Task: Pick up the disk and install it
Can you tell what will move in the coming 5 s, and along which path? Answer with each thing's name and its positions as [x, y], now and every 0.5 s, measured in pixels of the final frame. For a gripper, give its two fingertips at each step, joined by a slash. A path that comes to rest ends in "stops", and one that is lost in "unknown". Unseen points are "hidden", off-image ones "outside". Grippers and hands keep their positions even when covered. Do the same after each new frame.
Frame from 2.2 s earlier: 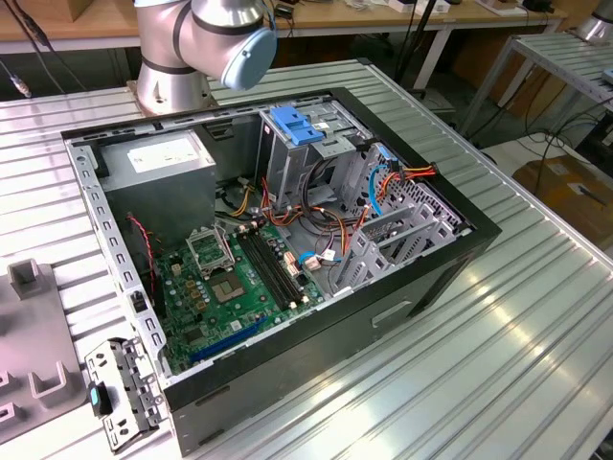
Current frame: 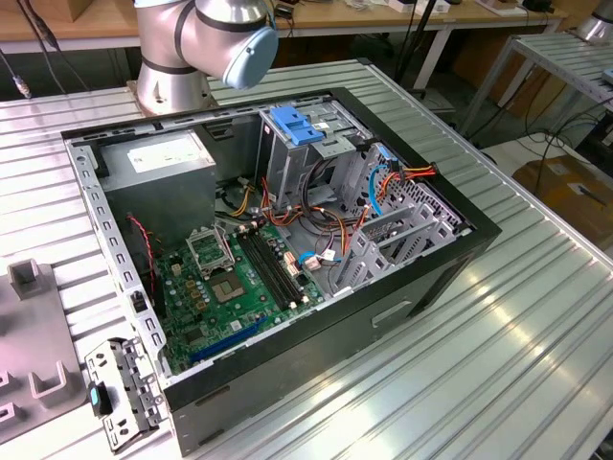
hard disk in blue caddy: hidden hidden hidden hidden [0, 97] [1, 94] [1, 92] [2, 90] [8, 87] [25, 86] [39, 84]

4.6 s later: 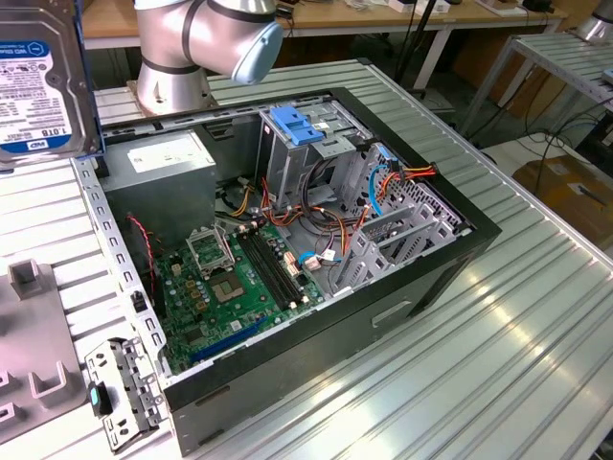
hard disk in blue caddy: [28, 85] [42, 84] [56, 83] [67, 82] [76, 81] [88, 80] [101, 78] [114, 76] [130, 75] [145, 74] [161, 73]
gripper: outside outside outside/[3, 63] [7, 45]/[12, 62] [18, 45]/[24, 62] [36, 44]/[43, 61] [54, 43]/[61, 60] [71, 42]/[79, 59] [89, 41]/[97, 57] [113, 40]/[122, 55] [128, 39]/[138, 54]

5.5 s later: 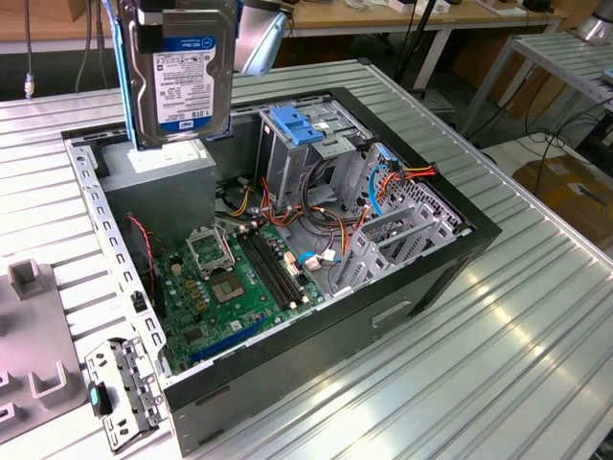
hard disk in blue caddy: [176, 72] [189, 71] [196, 71] [199, 71] [200, 71] [202, 73] [204, 75] [208, 80] [217, 91] [224, 100] [231, 108]
gripper: [143, 38]/[153, 53] [157, 37]/[167, 52] [164, 37]/[174, 52] [165, 38]/[176, 52] [166, 38]/[177, 52] [167, 38]/[177, 52] [169, 40]/[180, 55] [173, 46]/[184, 60] [181, 56]/[193, 72] [189, 67]/[201, 83] [196, 76]/[210, 93]

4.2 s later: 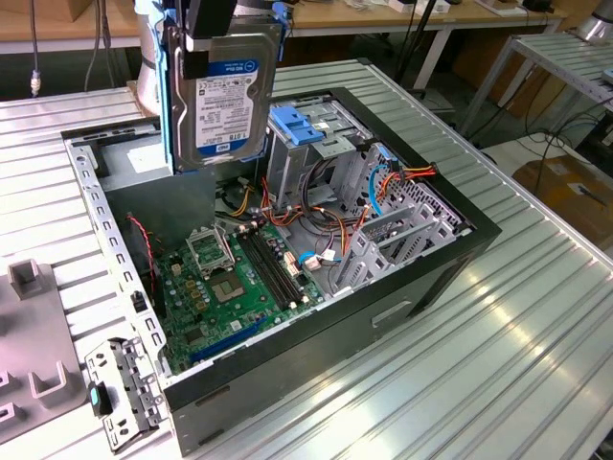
hard disk in blue caddy: [220, 96] [227, 104] [233, 111] [240, 119] [251, 120] [262, 120] [274, 119] [286, 124] [298, 128] [310, 133] [331, 140]
gripper: [185, 61]/[197, 77] [192, 71]/[205, 87] [200, 81]/[213, 98] [206, 88]/[220, 106] [211, 91]/[226, 109] [226, 90]/[240, 107] [241, 88]/[256, 105] [259, 85]/[275, 102] [268, 90]/[284, 107] [281, 103]/[297, 121] [299, 113]/[317, 132]

